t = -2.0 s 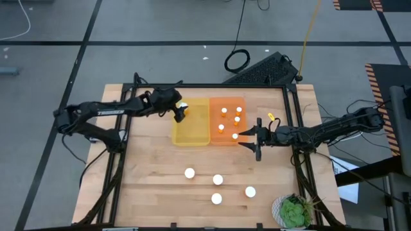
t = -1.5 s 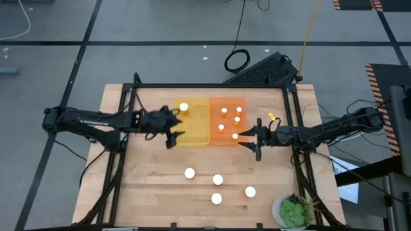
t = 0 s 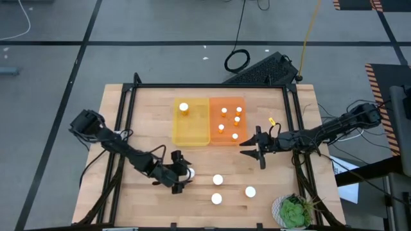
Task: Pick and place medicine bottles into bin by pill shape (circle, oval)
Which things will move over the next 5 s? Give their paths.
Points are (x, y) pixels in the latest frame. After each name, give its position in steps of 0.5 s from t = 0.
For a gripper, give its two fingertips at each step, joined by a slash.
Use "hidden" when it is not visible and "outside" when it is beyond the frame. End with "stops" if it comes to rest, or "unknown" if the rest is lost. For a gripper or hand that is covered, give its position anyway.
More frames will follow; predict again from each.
large amber pill bottle with white cap: (189, 173) (190, 173) (192, 168) (194, 149) (194, 126) (197, 117) stops
robot's left gripper: (191, 164)/(192, 181) (193, 168)/(193, 179) (195, 165)/(195, 175) (198, 144)/(198, 154) (197, 117)/(199, 126) (198, 111)/(200, 119) (200, 114)/(203, 122) (197, 110)/(200, 118) (196, 110)/(200, 118) (196, 105)/(201, 116) (198, 111)/(201, 123)
robot's right gripper: (240, 151)/(239, 145) (240, 151)/(239, 145) (240, 151)/(240, 145) (239, 141)/(240, 135) (238, 134)/(240, 128) stops

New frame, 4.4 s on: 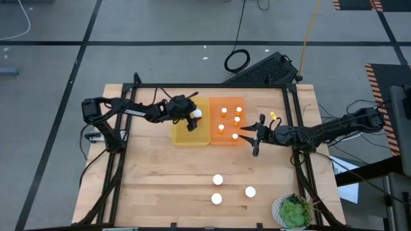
robot's left gripper: (196, 107)/(201, 118) (198, 109)/(202, 120) (199, 123)/(201, 133) (199, 145)/(199, 156) (197, 156)/(197, 167) (196, 163)/(195, 175) (197, 176)/(196, 188) (209, 189)/(208, 202) (212, 186)/(212, 202) (213, 184)/(213, 202) (213, 182)/(214, 200)
robot's right gripper: (239, 135)/(240, 128) (238, 137)/(240, 130) (239, 145)/(239, 139) (242, 162)/(242, 156) (240, 178)/(240, 172) (227, 191)/(226, 184) (223, 202)/(222, 195) (218, 198)/(219, 191) (225, 202)/(225, 195) (230, 199)/(230, 192) (228, 196)/(229, 189)

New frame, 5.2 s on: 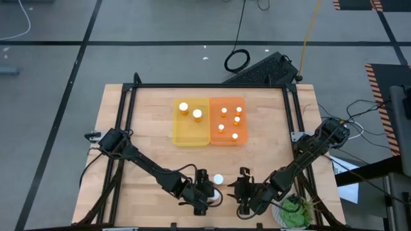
large amber pill bottle with white cap: (214, 194) (215, 194) (215, 194) (216, 196) (205, 175) (194, 141) (188, 119) (186, 118) (185, 120) stops
robot's left gripper: (213, 183)/(213, 201) (216, 185)/(216, 201) (216, 189)/(216, 199) (217, 188)/(216, 199) (207, 169)/(207, 180) (196, 129)/(197, 141) (189, 109)/(191, 119) (186, 111)/(189, 120) (184, 114)/(187, 122) stops
robot's right gripper: (227, 194)/(228, 187) (227, 194)/(228, 187) (227, 194)/(228, 187) (228, 194)/(228, 187) (226, 189)/(226, 182) (223, 178)/(223, 171) (226, 173)/(226, 166) (225, 166)/(226, 159) (222, 161)/(223, 155) stops

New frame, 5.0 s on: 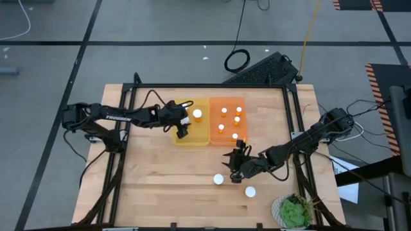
robot's left gripper: (186, 113)/(190, 123) (187, 118)/(190, 129) (189, 127)/(191, 139) (194, 135)/(195, 149) (209, 153)/(207, 167) (214, 167)/(212, 180) (218, 168)/(215, 186) (219, 168)/(217, 186) (220, 171)/(217, 186) stops
robot's right gripper: (222, 162)/(223, 155) (224, 171)/(224, 165) (227, 176)/(227, 170) stops

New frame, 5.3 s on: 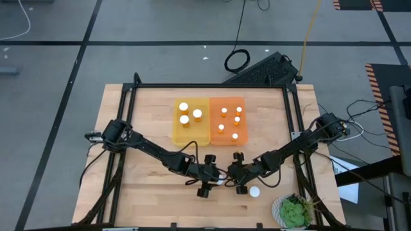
large amber pill bottle with white cap: (218, 180) (212, 170) (199, 149) (196, 129) stops
large amber pill bottle with white cap: (254, 192) (254, 192) (254, 192) (254, 192) (254, 192) (254, 192) (254, 192) (254, 192) (254, 192) (254, 192) (239, 198)
robot's left gripper: (220, 174)/(218, 184) (215, 166)/(213, 177) (201, 142)/(201, 153) (196, 120)/(198, 130) (196, 119)/(199, 127) (194, 121)/(197, 129) (196, 123)/(198, 131) (196, 121)/(199, 132) (196, 117)/(199, 130) (195, 119)/(197, 133) (195, 123)/(197, 138)
robot's right gripper: (227, 179)/(227, 173) (227, 179)/(227, 173) (226, 178)/(226, 172) (225, 178)/(225, 172) (225, 180)/(225, 173) (225, 180)/(225, 173) (225, 179)/(225, 172) (225, 179)/(225, 172) (231, 184)/(231, 178) (254, 183)/(254, 177) (260, 194)/(260, 188)

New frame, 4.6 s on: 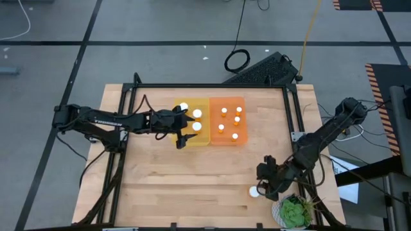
large amber pill bottle with white cap: (254, 192) (235, 199) (217, 206) (206, 210) (206, 210) (206, 210) (207, 210) (209, 211) (211, 208) (214, 200) (217, 193)
robot's left gripper: (195, 120)/(197, 134) (196, 123)/(198, 137) (197, 136)/(196, 151) (194, 178)/(187, 193) (194, 201)/(183, 211) (204, 202)/(192, 209) (212, 203)/(199, 209) (209, 205)/(201, 208) (211, 203)/(204, 207) (214, 189)/(210, 196) (214, 185)/(211, 193)
robot's right gripper: (257, 186)/(257, 179) (260, 194)/(260, 188) (249, 199)/(249, 193) (245, 200)/(245, 194) (245, 200)/(245, 194) (244, 200)/(244, 193) (244, 200)/(244, 193) (244, 200)/(244, 193) (244, 199)/(244, 193) (236, 193)/(237, 187) (228, 197)/(229, 184)

